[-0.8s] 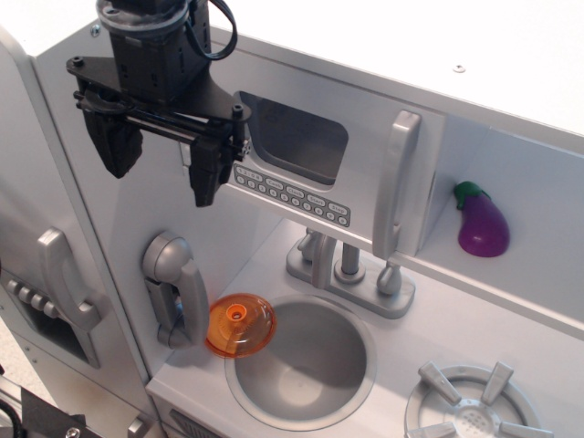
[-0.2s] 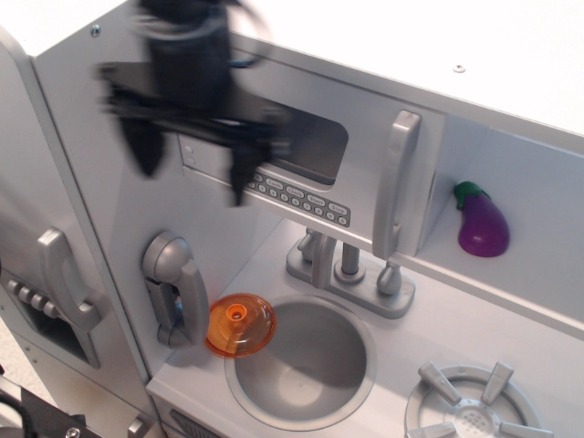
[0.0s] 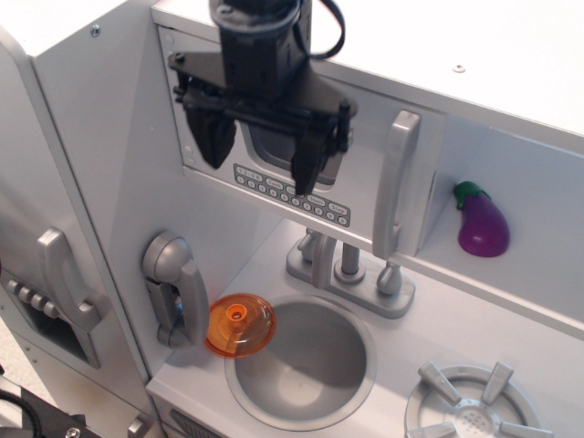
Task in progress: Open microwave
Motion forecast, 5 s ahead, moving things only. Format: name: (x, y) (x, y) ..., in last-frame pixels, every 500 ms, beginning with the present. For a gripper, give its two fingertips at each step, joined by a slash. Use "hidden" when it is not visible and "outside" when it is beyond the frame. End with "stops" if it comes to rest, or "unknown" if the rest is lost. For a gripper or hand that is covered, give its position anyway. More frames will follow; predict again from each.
white microwave door: (301, 149) (301, 149) (301, 149) (301, 149) (291, 157) (278, 170) (278, 170) (278, 170) (276, 171) (232, 190) (128, 224)
black robot gripper: (215, 168)/(302, 196) (290, 159)/(377, 185) (352, 159)/(438, 187) (373, 163)/(414, 176) (361, 180)/(392, 191) (307, 220)/(360, 244) (376, 253)/(465, 296) (432, 240)/(531, 287) (420, 196)/(506, 241) (302, 198)/(380, 244) (157, 225)/(227, 270)

